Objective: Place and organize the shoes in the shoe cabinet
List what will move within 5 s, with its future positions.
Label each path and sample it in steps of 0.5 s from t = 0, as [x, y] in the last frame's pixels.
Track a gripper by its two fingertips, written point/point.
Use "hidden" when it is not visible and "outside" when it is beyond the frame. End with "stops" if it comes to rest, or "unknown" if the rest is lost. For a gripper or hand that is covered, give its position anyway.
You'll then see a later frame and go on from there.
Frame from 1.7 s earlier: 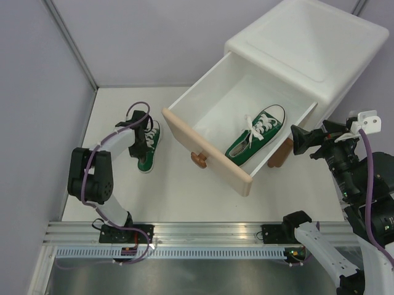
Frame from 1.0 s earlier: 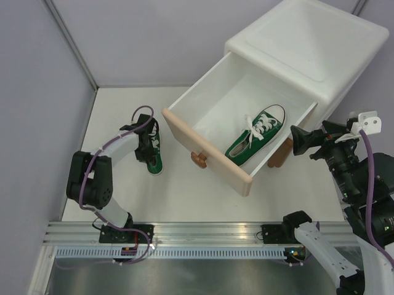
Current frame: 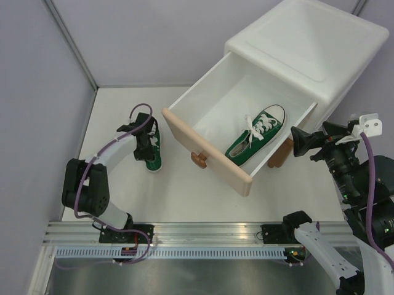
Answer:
green sneaker with white laces: [151, 144] [142, 105] [138, 69] [183, 60] [230, 85] [237, 96] [235, 101] [232, 111] [230, 108] [230, 108] [226, 107]
robot's left gripper: [146, 159]/[146, 159] [140, 133]/[140, 133] [134, 89]/[134, 89] [172, 76]/[172, 76] [210, 94]/[210, 94] [211, 98]/[211, 98] [210, 103]/[210, 103] [207, 108]/[207, 108] [208, 106]/[208, 106] [209, 106]/[209, 106] [204, 108]/[204, 108]
robot's right gripper: [294, 126]/[324, 121] [294, 127]/[324, 122] [296, 128]/[325, 123] [296, 128]/[326, 123] [296, 128]/[326, 123] [297, 128]/[327, 123] [296, 128]/[327, 123] [298, 129]/[328, 124] [298, 129]/[328, 124] [299, 129]/[330, 124] [302, 128]/[333, 123]

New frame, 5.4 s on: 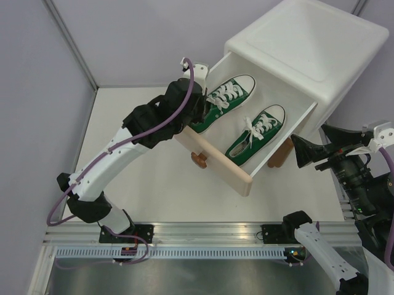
green sneaker with white laces: [223, 104] [223, 105] [223, 108] [225, 112] [228, 115] [231, 119] stops
robot's left gripper: [201, 105]/[201, 105] [202, 106]/[202, 106] [203, 109]/[203, 109] [206, 114]/[206, 114] [210, 117]/[210, 117] [214, 119]/[214, 119] [215, 120]/[215, 120] [214, 119]/[214, 119] [212, 118]/[212, 118] [215, 120]/[215, 120] [212, 119]/[221, 120]
robot's right gripper: [294, 133]/[323, 124] [290, 137]/[317, 125] [284, 135]/[310, 124] stops

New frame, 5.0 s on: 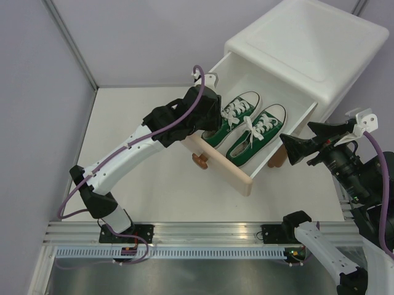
green sneaker with white laces: [231, 120] [233, 122] [233, 122] [233, 122] [233, 122] [233, 122] [233, 122] [236, 122] [241, 118] [250, 109] [258, 99]
green sneaker with white laces: [256, 135] [256, 135] [256, 135] [256, 135] [256, 135] [256, 135] [257, 135] [260, 134] [265, 130] [273, 122] [282, 112]
beige-fronted drawer with bear knob: [240, 122] [240, 122] [240, 122] [240, 122] [240, 122] [240, 122] [241, 122] [246, 121] [251, 117] [260, 108] [273, 98]
white shoe cabinet: [302, 76] [302, 76] [302, 76] [302, 76] [302, 76] [302, 76] [302, 76] [303, 76] [306, 73] [312, 68] [313, 67]
robot's left gripper: [212, 119]/[221, 120] [206, 118]/[229, 121] [198, 99]/[224, 102] [164, 102]/[188, 111] [157, 144]/[177, 158] [176, 157]/[193, 172] [194, 158]/[206, 170] [201, 152]/[208, 160] [208, 141]/[217, 149] [218, 128]/[230, 137] [231, 106]/[246, 116]
robot's right gripper: [282, 133]/[309, 122] [282, 133]/[309, 122] [284, 132]/[311, 121] [285, 132]/[312, 121] [293, 131]/[321, 121] [298, 133]/[326, 123] [297, 132]/[325, 123] [297, 133]/[326, 124] [299, 135]/[328, 126] [300, 136]/[329, 127] [302, 137]/[332, 128]

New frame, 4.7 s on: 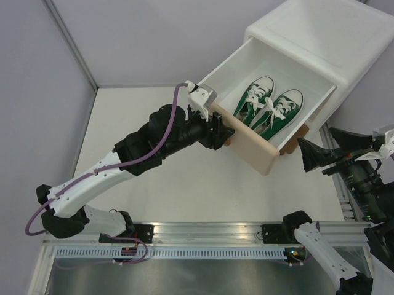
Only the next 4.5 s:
green sneaker with white laces: [253, 106] [261, 96] [274, 85] [286, 73] hidden hidden hidden hidden hidden hidden
green sneaker with white laces: [276, 119] [285, 108] [298, 97] [310, 85] hidden hidden hidden hidden hidden hidden
beige-fronted drawer with bear knob: [263, 105] [278, 95] [291, 82] [304, 71] [308, 68] stops
robot's left gripper: [221, 121]/[234, 129] [237, 101]/[253, 111] [255, 88]/[274, 99] [263, 74]/[286, 85] [267, 73]/[290, 83] [260, 78]/[283, 88] [213, 89]/[237, 98] [140, 144]/[161, 149] [132, 166]/[152, 168] [131, 169]/[152, 170]
robot's right gripper: [301, 136]/[331, 127] [302, 138]/[332, 128] [304, 139]/[333, 129] [303, 144]/[331, 134] [298, 146]/[326, 136] [302, 148]/[331, 139] [313, 152]/[343, 146] [321, 172]/[351, 170] [313, 177]/[340, 177] [310, 176]/[337, 175]

